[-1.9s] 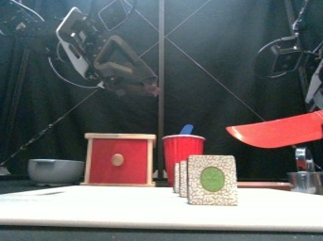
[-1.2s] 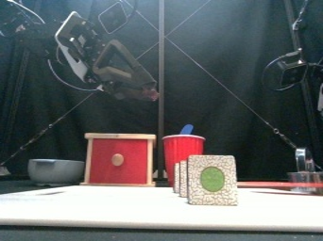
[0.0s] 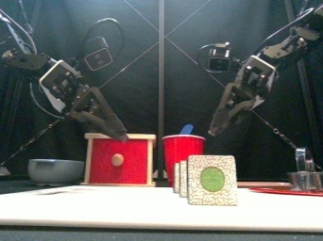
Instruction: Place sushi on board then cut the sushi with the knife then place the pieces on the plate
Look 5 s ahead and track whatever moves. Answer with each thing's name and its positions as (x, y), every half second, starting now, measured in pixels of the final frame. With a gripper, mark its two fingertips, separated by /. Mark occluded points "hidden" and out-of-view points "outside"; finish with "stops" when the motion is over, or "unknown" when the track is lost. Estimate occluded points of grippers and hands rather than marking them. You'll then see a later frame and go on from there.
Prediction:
sushi piece with red centre: hidden hidden hidden hidden (223, 150) (235, 178) stops
sushi piece with green centre: (189, 178) (189, 178) (189, 178) (189, 178) (189, 178) (189, 178) (189, 178) (189, 178) (189, 178) (192, 177) (228, 160)
robot's left gripper: (129, 130)/(123, 122) (126, 134)/(121, 126) (125, 135)/(120, 127) (125, 136)/(119, 128) (124, 137)/(118, 129) stops
robot's right gripper: (214, 115)/(211, 127) (188, 143)/(188, 152) (182, 160)/(183, 166) (193, 156)/(193, 161) (218, 139)/(220, 144) (220, 166)/(225, 169) (214, 148)/(214, 156) (193, 126)/(192, 141) (188, 142)/(186, 156) (185, 160)/(184, 166) (224, 143)/(223, 150)

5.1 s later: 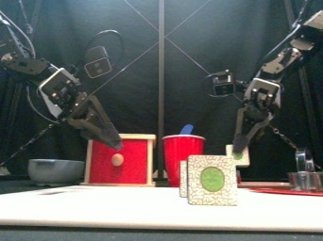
sushi piece with green centre: (238, 155) (249, 165) (260, 176) (264, 180) stops
sushi piece with red centre: (198, 179) (198, 179) (198, 179) (198, 179) (198, 179) (201, 175) (220, 153) (260, 160) (278, 172) (286, 181) (286, 181)
robot's right gripper: (232, 143)/(232, 150) (256, 156)/(258, 159) (245, 139)/(247, 148) (225, 107)/(217, 126) (211, 129)/(201, 148) (193, 155)/(188, 168) (209, 146)/(207, 154) (249, 147)/(252, 153) (280, 163)/(284, 167) (265, 138)/(270, 148) (239, 63)/(231, 93)

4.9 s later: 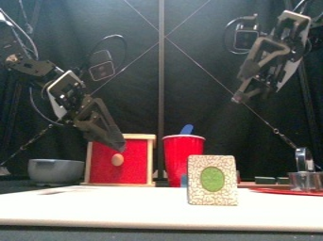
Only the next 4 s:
sushi piece with green centre: (212, 180) (212, 180) (212, 180) (214, 173) (225, 146) (243, 145) (245, 153) (246, 161) (248, 180)
robot's right gripper: (242, 69)/(235, 96) (226, 67)/(214, 105) (208, 116)/(200, 148) (199, 150)/(194, 171) (211, 122)/(210, 136) (240, 140)/(244, 145) (239, 148)/(243, 151) stops

